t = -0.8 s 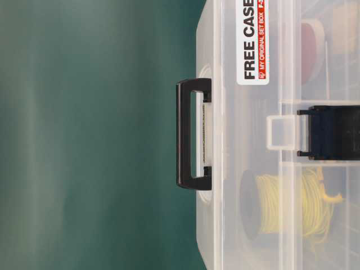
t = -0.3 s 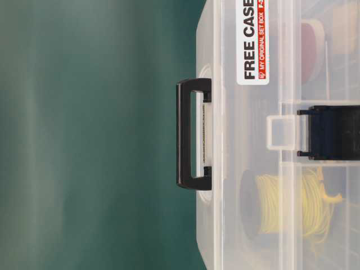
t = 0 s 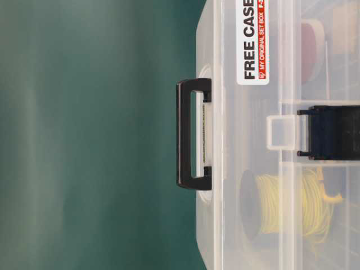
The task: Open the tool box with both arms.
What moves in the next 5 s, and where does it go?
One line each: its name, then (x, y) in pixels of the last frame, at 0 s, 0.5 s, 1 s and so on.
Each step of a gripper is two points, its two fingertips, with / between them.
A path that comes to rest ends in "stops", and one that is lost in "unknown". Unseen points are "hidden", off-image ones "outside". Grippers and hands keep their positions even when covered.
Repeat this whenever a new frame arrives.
translucent toolbox lid with black handle: (237, 133) (237, 133) (237, 133) (237, 133) (236, 133) (214, 133) (196, 133) (187, 133) (180, 134) (173, 134) (175, 135)
left gripper: outside outside outside outside outside outside outside outside outside (157, 259)/(48, 269) (160, 251)/(50, 269)
right gripper: outside outside outside outside outside outside outside outside outside (154, 10)/(43, 0) (157, 18)/(47, 0)

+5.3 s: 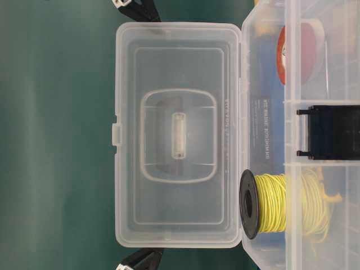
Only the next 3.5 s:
translucent toolbox lid with black handle: (178, 136) (185, 136) (196, 136) (201, 136) stops
left gripper: (163, 246)/(52, 269) (168, 242)/(60, 269) outside outside outside (163, 265)/(169, 268) outside outside
right gripper: (160, 24)/(49, 0) (166, 30)/(58, 9) outside outside outside (170, 9)/(165, 13) outside outside

